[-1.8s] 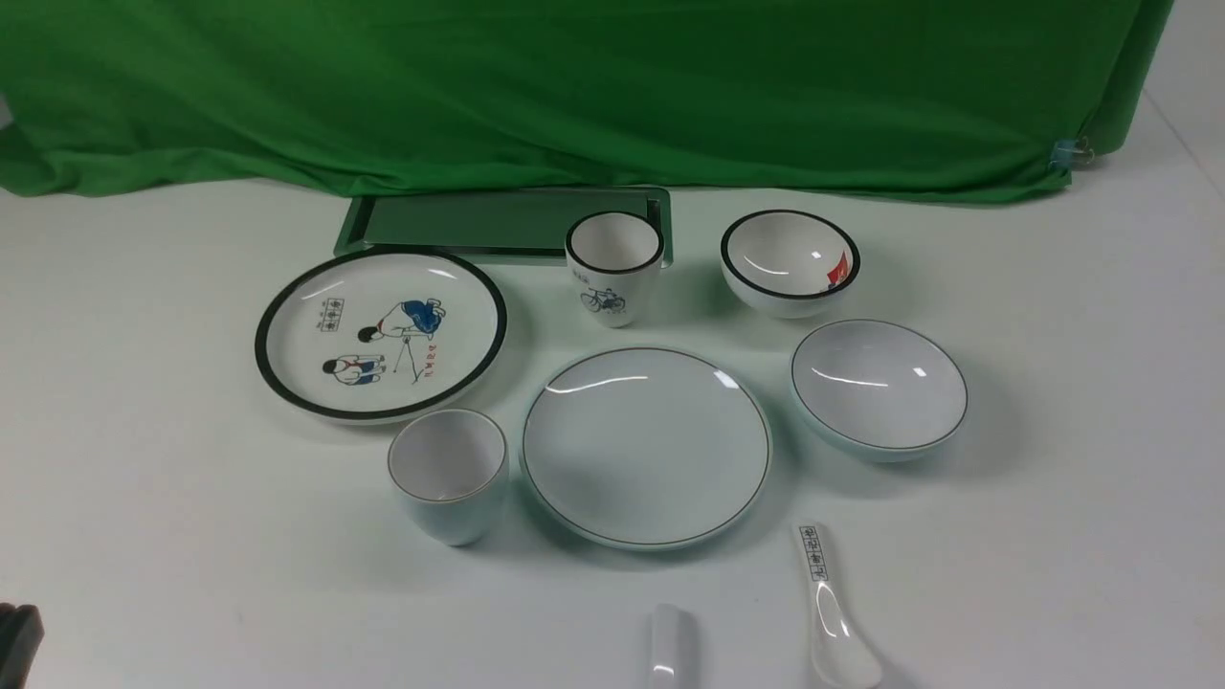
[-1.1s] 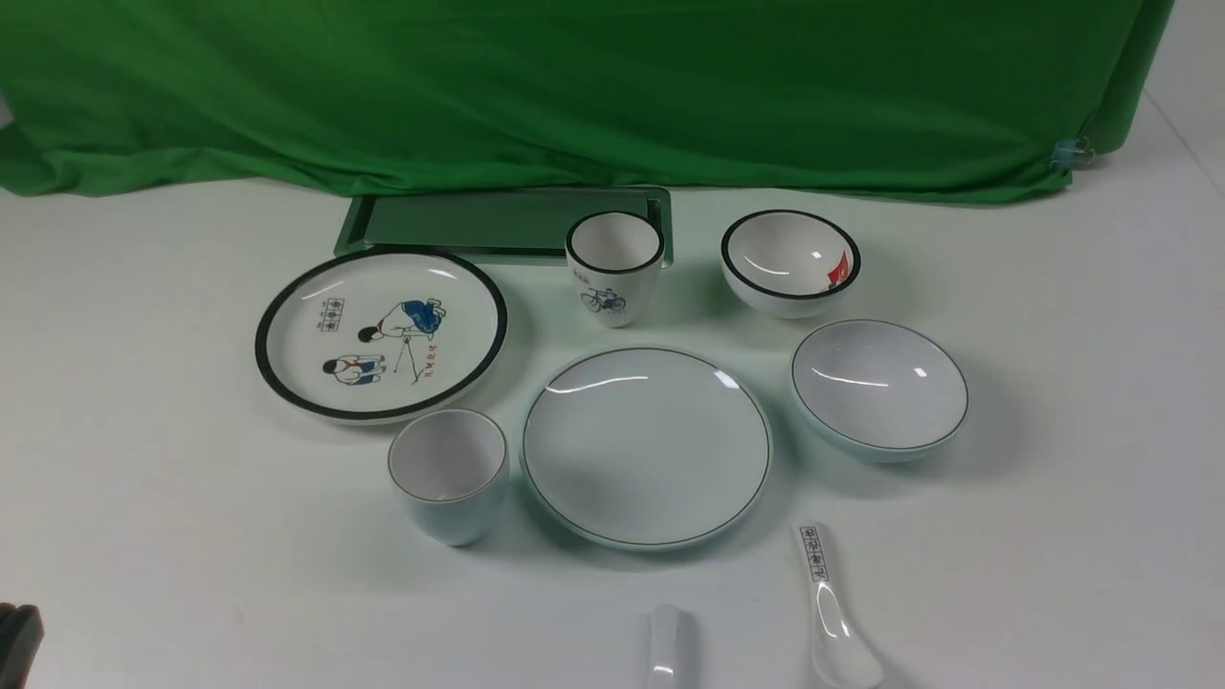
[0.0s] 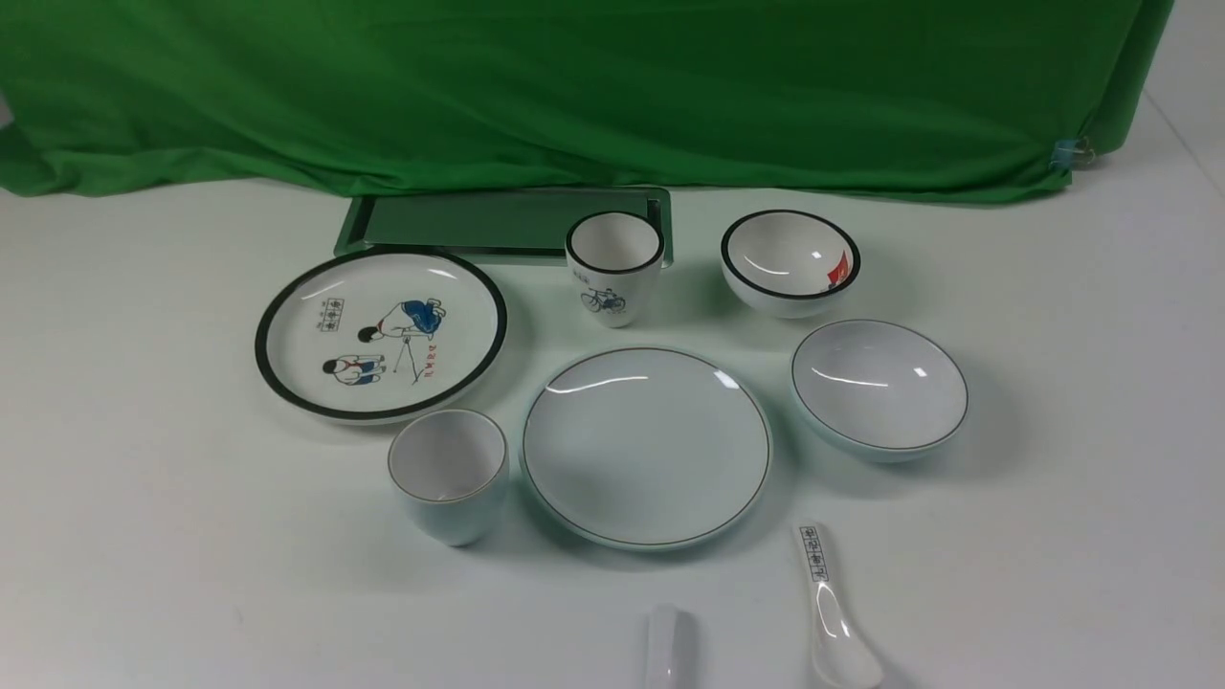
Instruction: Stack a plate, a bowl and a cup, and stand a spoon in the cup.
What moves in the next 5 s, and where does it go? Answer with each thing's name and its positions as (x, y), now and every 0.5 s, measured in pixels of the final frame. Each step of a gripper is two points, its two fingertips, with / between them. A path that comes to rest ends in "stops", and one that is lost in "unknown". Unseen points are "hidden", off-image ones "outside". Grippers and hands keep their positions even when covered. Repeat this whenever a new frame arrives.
pale blue bowl: (879, 389) (879, 389) (879, 389) (879, 389) (879, 389) (839, 349) (680, 395) (635, 414) stops
pale blue cup: (448, 477) (448, 477) (448, 477) (448, 477) (448, 477) (448, 477) (448, 477) (448, 477) (448, 477) (445, 478) (570, 348)
robot's left gripper: outside outside outside (301, 402)/(302, 403) (455, 386)/(456, 387) (445, 389)/(447, 390) (428, 403)/(429, 404) (418, 402)/(420, 404) (373, 384)/(393, 396) (376, 448)/(422, 465) (498, 332)/(503, 334)
robot's right gripper: outside outside outside (1089, 397)/(1104, 392) (928, 363)/(985, 350) (925, 348)/(934, 346) (722, 352)/(730, 349) (692, 385)/(701, 382) (741, 354)/(790, 324) (841, 334)/(882, 301) (901, 330)/(938, 300)

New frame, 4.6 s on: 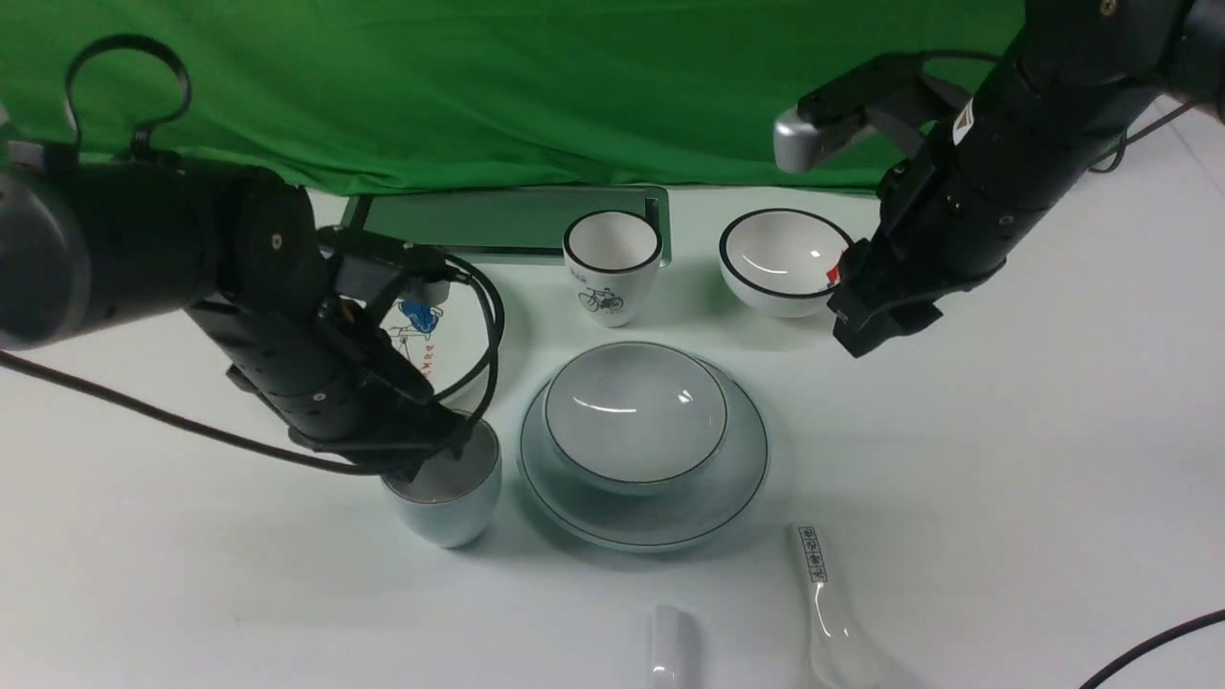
pale blue cup: (444, 478) (601, 316) (620, 360) (636, 396) stops
plain white ceramic spoon: (664, 674) (664, 674) (664, 674) (664, 674) (664, 674) (664, 674) hidden (685, 679) (676, 332) (623, 279) (614, 302)
robot's left gripper: (390, 458)/(412, 467) (555, 296)/(560, 299) (604, 363)/(608, 366) (580, 300)/(628, 331) (335, 244)/(374, 268) (191, 562)/(191, 562) (191, 586)/(191, 586) (190, 575)/(191, 575) (202, 535)/(202, 535) (214, 506)/(215, 507) (206, 502)/(208, 502)
robot's right gripper: (847, 339)/(885, 309) (917, 292)/(957, 261) (939, 266)/(981, 234) (946, 278)/(988, 246) (762, 451)/(797, 401) (628, 618)/(673, 578) outside/(677, 643) (631, 677)/(653, 661) (642, 271)/(665, 253) (553, 219)/(573, 203) (566, 287)/(584, 271)

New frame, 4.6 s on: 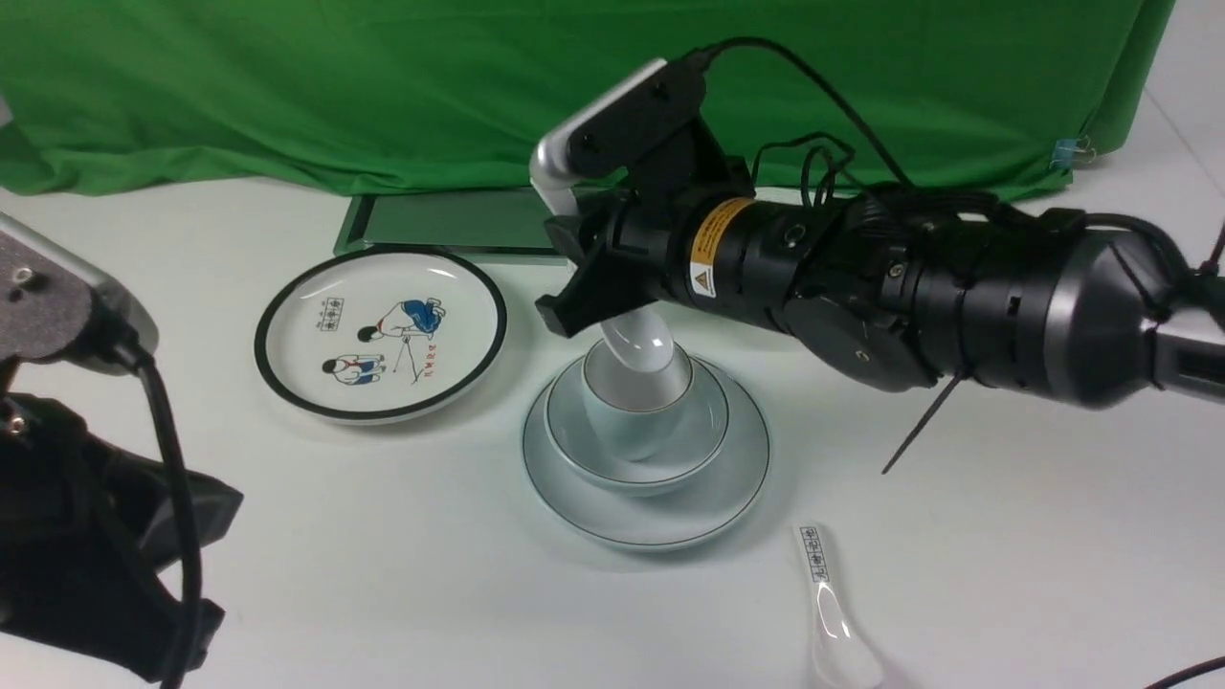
plain white ceramic spoon: (611, 287) (615, 306) (619, 324) (622, 339) stops
robot's left gripper: (212, 505)/(213, 506) (198, 496)/(199, 497) (30, 549)/(31, 550) outside outside outside outside outside outside outside (0, 550)/(2, 551)
robot's right gripper: (557, 232)/(577, 216) (564, 288)/(586, 271) (733, 150)/(753, 137) (1072, 104)/(1075, 102) (1196, 152)/(1208, 144) outside outside outside outside stops

